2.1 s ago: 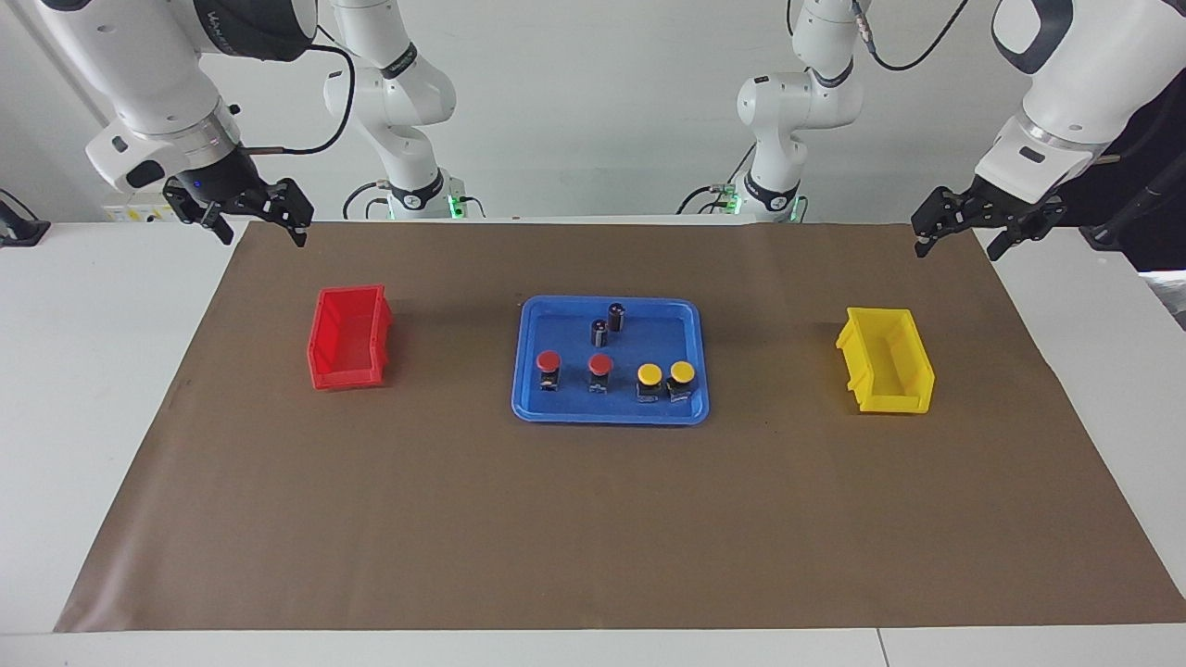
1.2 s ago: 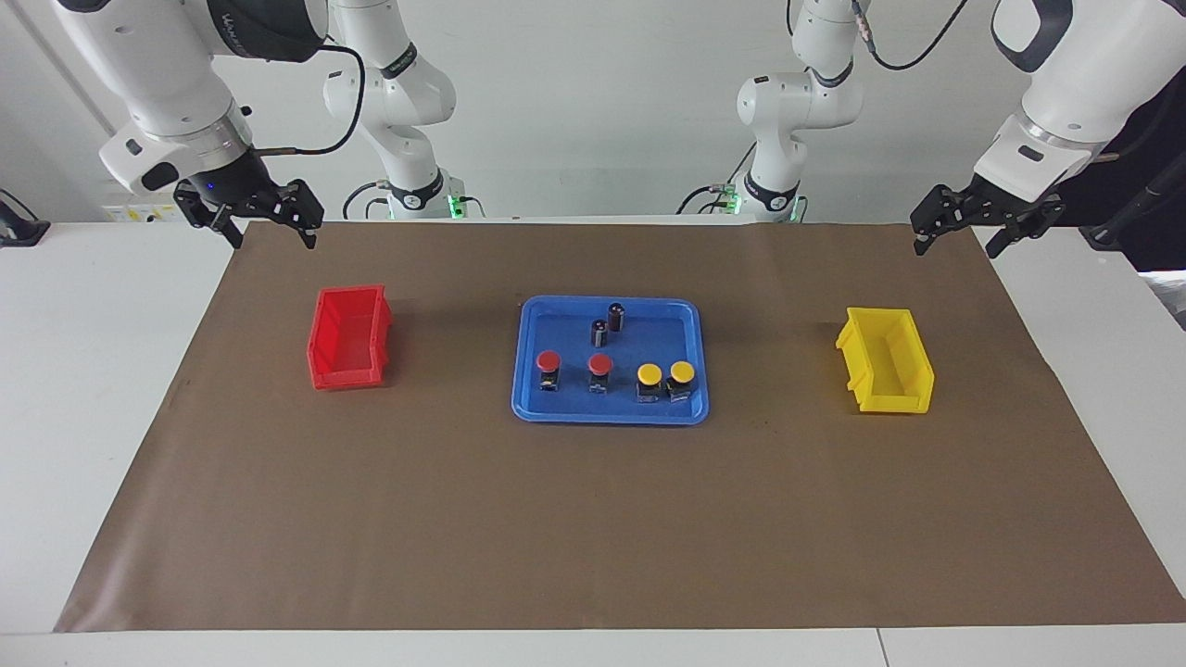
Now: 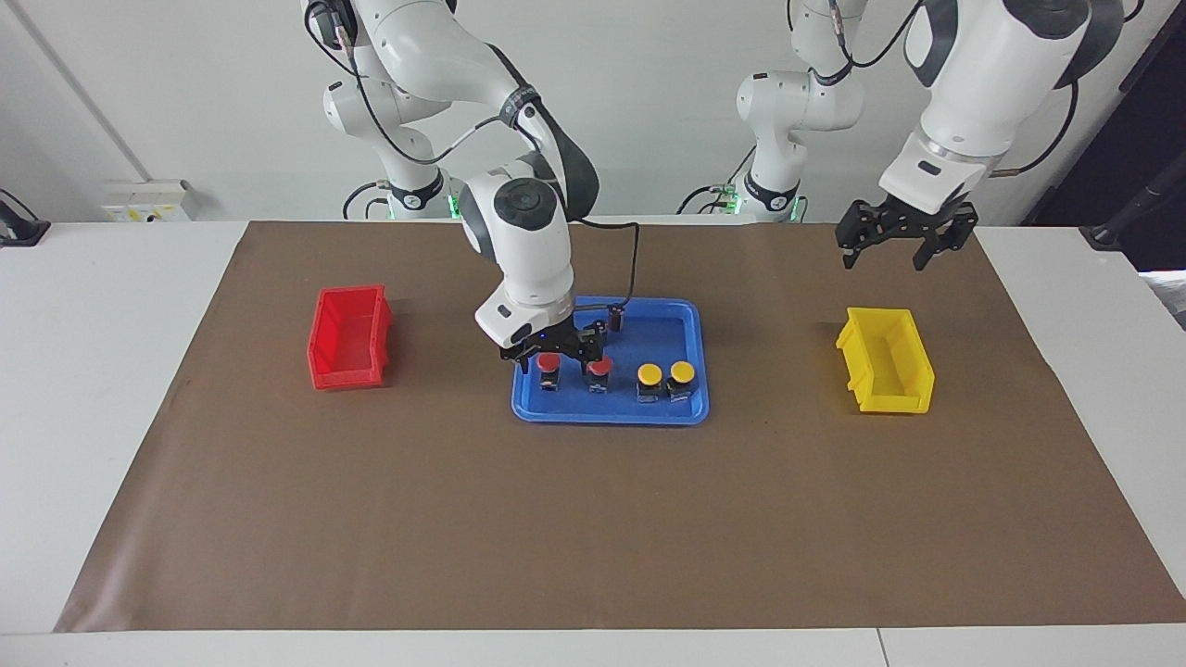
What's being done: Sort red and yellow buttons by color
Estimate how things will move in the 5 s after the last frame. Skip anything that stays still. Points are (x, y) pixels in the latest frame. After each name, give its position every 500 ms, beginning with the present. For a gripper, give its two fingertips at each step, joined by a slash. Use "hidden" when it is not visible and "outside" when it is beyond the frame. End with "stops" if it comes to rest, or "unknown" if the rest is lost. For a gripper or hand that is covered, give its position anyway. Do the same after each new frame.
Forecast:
red push button: (549, 371) (549, 371) (549, 371) (500, 354) (412, 324) (355, 306) (346, 306) (344, 306) (351, 308) stops
yellow push button: (680, 380) (680, 380) (680, 380) (681, 380) (681, 380) (681, 380) (679, 380) (692, 372) (769, 338) (888, 347) (903, 349)
robot's left gripper: (852, 265)/(916, 265) (768, 293)/(829, 291) (704, 348)/(759, 345) (677, 363)/(729, 362) (669, 372)/(713, 370) (667, 371)/(705, 370) (667, 375)/(689, 374) (677, 360)/(699, 358) (754, 332)/(778, 330) (890, 334)/(914, 335) (899, 338)/(921, 340)
robot's right gripper: (527, 371)/(581, 372) (524, 366)/(573, 368) (527, 366)/(563, 367) (536, 367)/(558, 367) (454, 345)/(479, 344) (321, 294)/(346, 291) (332, 299)/(355, 296) (330, 304)/(352, 300) (337, 305)/(359, 302) (335, 305)/(364, 300) (317, 298)/(359, 290)

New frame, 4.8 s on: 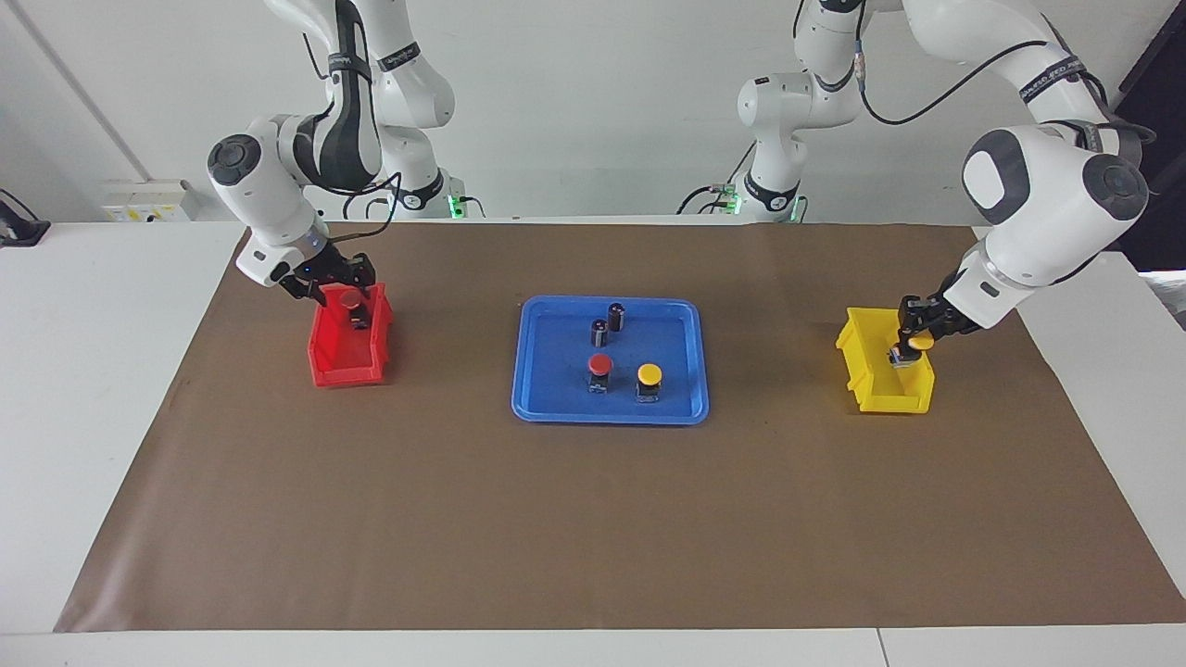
red push button: (599, 372) (599, 372) (599, 372) (599, 372) (599, 372) (599, 372) (599, 372) (498, 353) (392, 341) (338, 340) (340, 334)
yellow push button: (912, 348) (893, 350) stops
robot's left gripper: (905, 338)/(929, 340) (887, 341)/(909, 343) (892, 341)/(913, 343) (884, 342)/(905, 344) (879, 341)/(907, 344) (888, 331)/(922, 334) (819, 327)/(875, 327) (755, 337)/(811, 331) (647, 358)/(699, 351) (628, 389)/(677, 381) (632, 389)/(673, 381)
robot's right gripper: (326, 304)/(367, 296) (341, 294)/(387, 287) (528, 353)/(573, 353) (581, 382)/(622, 385) (582, 381)/(620, 383) (582, 375)/(616, 377) (588, 374)/(610, 376) (515, 359)/(540, 359) (350, 330)/(377, 329) (317, 341)/(341, 339) (326, 335)/(349, 333)

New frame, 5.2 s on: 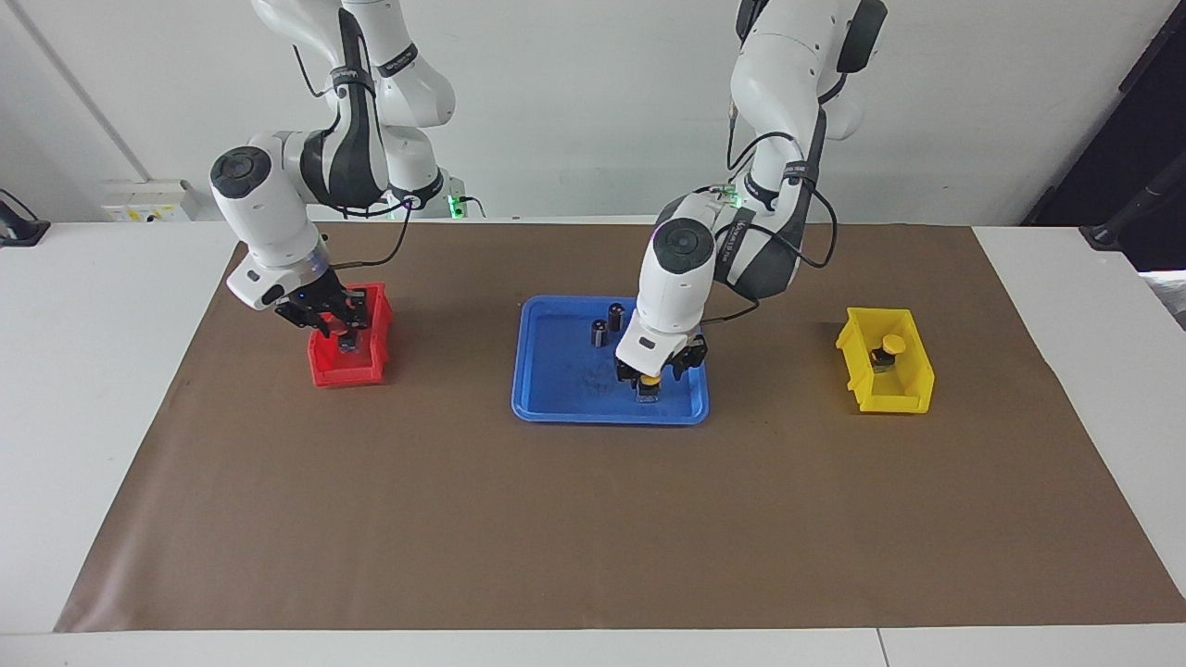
yellow push button: (649, 382) (649, 382) (655, 380) (717, 361) (869, 363) (908, 372) (908, 378) (898, 376) stops
robot's left gripper: (633, 386)/(673, 379) (638, 385)/(666, 379) (640, 382)/(661, 377) (722, 361)/(745, 355) (871, 360)/(896, 355) (926, 374)/(951, 369) (908, 374)/(930, 369) (901, 374)/(923, 370) (897, 383)/(918, 379) (891, 385)/(927, 378) (889, 369)/(942, 362)
robot's right gripper: (329, 335)/(352, 333) (336, 339)/(359, 337) (331, 340)/(356, 337) (310, 326)/(343, 323) (279, 272)/(331, 268) (209, 241)/(279, 240) (205, 256)/(273, 255) stops

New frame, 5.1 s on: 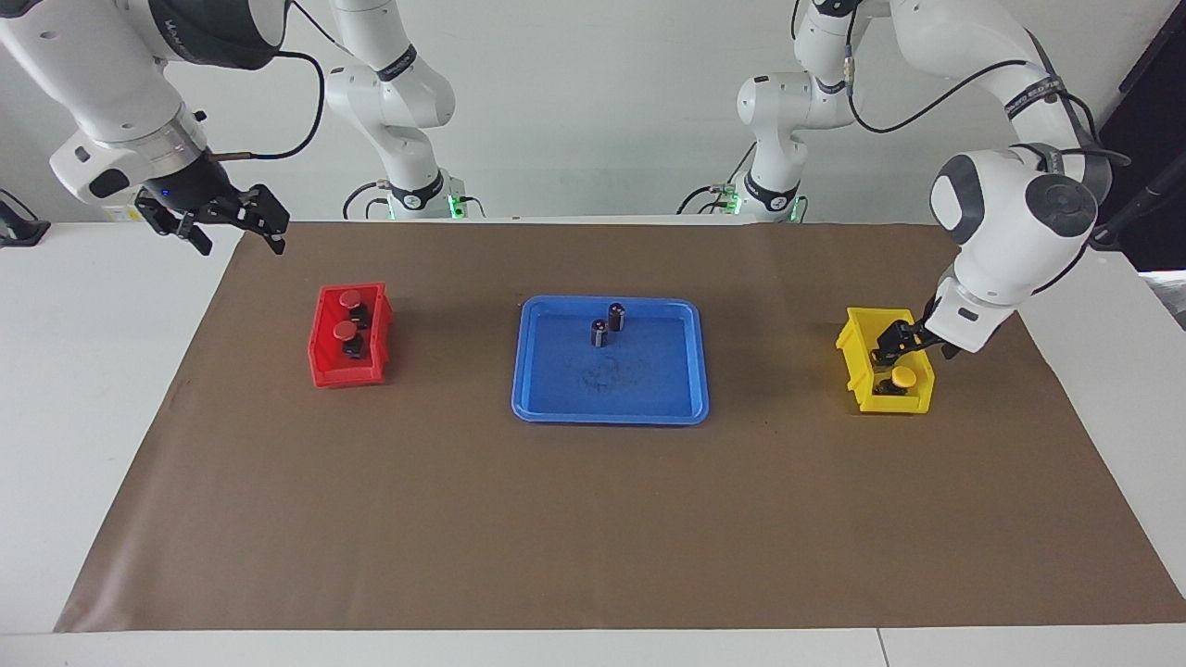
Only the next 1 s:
robot's left gripper: (891, 362)/(946, 355) (886, 304)/(947, 300) (900, 248)/(965, 244)

